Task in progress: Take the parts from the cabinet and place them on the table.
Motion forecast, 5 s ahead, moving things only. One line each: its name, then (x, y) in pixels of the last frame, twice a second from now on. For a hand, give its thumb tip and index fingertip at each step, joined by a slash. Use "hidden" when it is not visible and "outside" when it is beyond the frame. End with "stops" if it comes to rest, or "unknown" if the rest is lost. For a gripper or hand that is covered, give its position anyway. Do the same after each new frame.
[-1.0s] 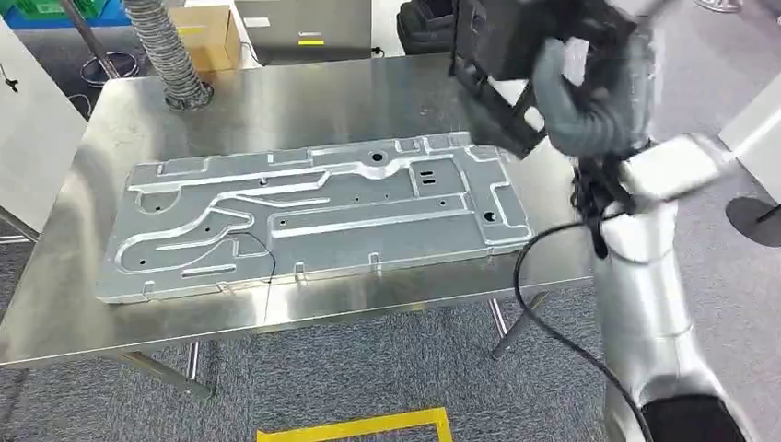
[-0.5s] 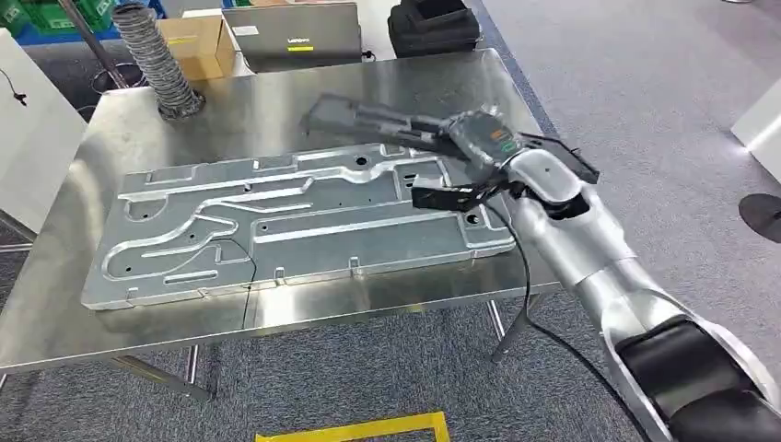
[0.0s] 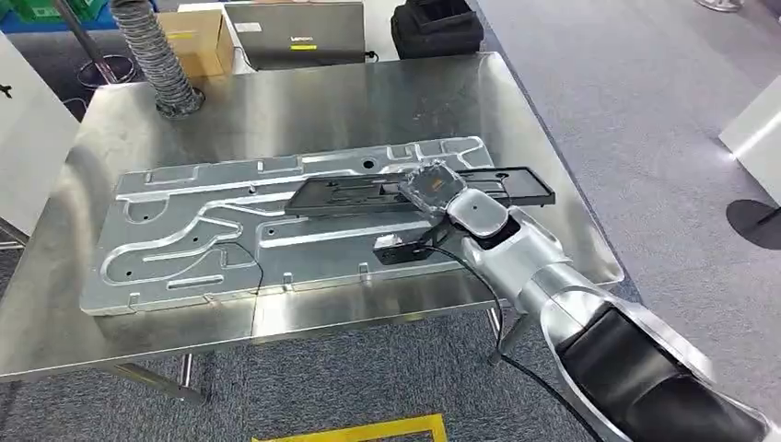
long black plastic panel: (421, 190) (423, 194) (425, 198) (422, 196) (418, 193) (413, 190) (419, 176) (404, 147) (402, 125) (395, 100) (391, 75)
right robot hand: (398, 209)/(381, 187) (394, 212)/(372, 184) (390, 215)/(364, 181) (470, 249)/(474, 221) (572, 289)/(613, 272) (673, 330)/(752, 322) (688, 364)/(766, 359) (647, 397)/(713, 372) outside outside outside

